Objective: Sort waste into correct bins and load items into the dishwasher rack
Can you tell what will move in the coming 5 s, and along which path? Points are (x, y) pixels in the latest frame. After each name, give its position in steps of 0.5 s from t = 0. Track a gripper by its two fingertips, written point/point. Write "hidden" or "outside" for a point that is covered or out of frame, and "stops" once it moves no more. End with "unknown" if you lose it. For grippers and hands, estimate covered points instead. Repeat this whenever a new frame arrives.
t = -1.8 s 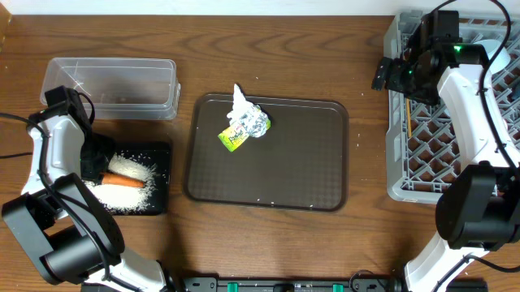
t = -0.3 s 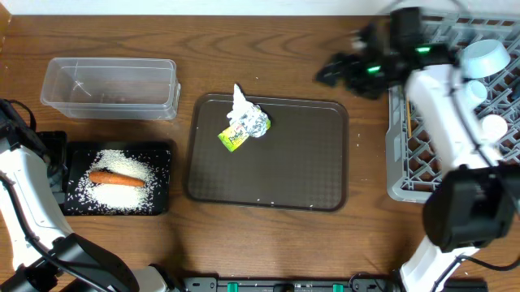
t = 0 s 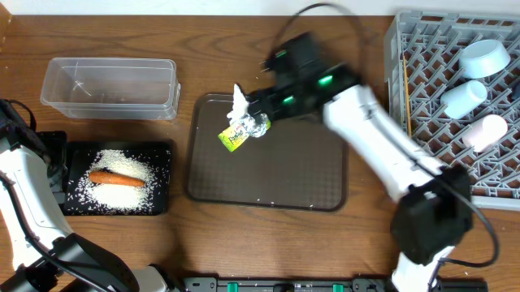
foil wrapper with yellow-green label: (245, 130) (245, 133) (245, 136) (246, 136) (242, 123) (251, 146) (253, 153) stops
robot's left gripper: (54, 193)/(57, 151) (54, 193)/(57, 151) (54, 193)/(57, 151) (55, 193)/(57, 151) (55, 193)/(57, 151) (55, 193)/(57, 151) (55, 193)/(57, 151) (122, 180)/(132, 139) (216, 120)/(250, 113) (244, 127)/(282, 138) (256, 131)/(281, 140)
robot's right gripper: (245, 113)/(279, 105) (253, 125)/(288, 119) (262, 126)/(272, 124) (271, 126)/(271, 126) (270, 110)/(270, 110) (246, 135)/(281, 129) (312, 96)/(348, 101) (340, 88)/(377, 97) stops

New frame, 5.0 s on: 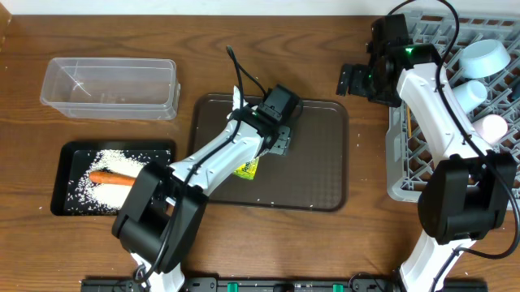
foil wrapper with yellow-green label: (253, 153) (253, 153) (253, 150) hidden hidden hidden hidden (138, 91) stops
crumpled white napkin: (245, 114) (245, 114) (245, 114) (245, 114) (245, 114) (245, 114) (245, 114) (246, 115) (246, 115) (247, 116) (218, 102)
robot's left gripper: (256, 132)/(281, 140) (258, 136)/(276, 142) (264, 137)/(265, 138) (195, 61)/(196, 61) (129, 45)/(141, 38) (131, 56)/(164, 40) (217, 97)/(253, 91) (218, 127)/(252, 121) (227, 117)/(254, 113) (232, 120)/(246, 119) (235, 105)/(236, 105)

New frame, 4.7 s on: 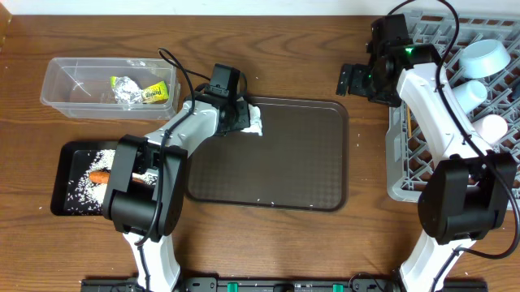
crumpled white napkin: (247, 117) (198, 93) (149, 69) (138, 81) (134, 86) stops
robot's left gripper: (238, 119)/(239, 119) (211, 77)/(211, 77) (125, 74)/(136, 66) (110, 100)/(136, 81) (118, 162)/(153, 135) (130, 190)/(165, 162) (161, 159)/(199, 154) (167, 158)/(205, 164) (156, 159)/(197, 163) (151, 164)/(192, 166) (150, 164)/(191, 166)

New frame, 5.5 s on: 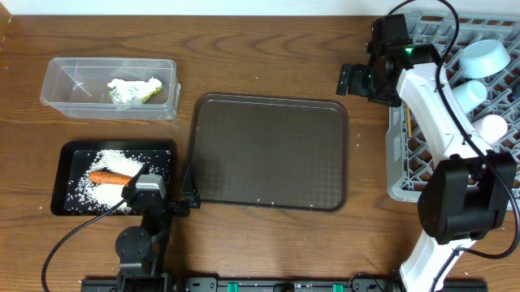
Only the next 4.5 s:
robot's right gripper: (340, 88)/(377, 97) (345, 90)/(384, 97) (354, 87)/(397, 90) (390, 137)/(434, 145) (399, 161)/(441, 170) (396, 163)/(441, 168) stops

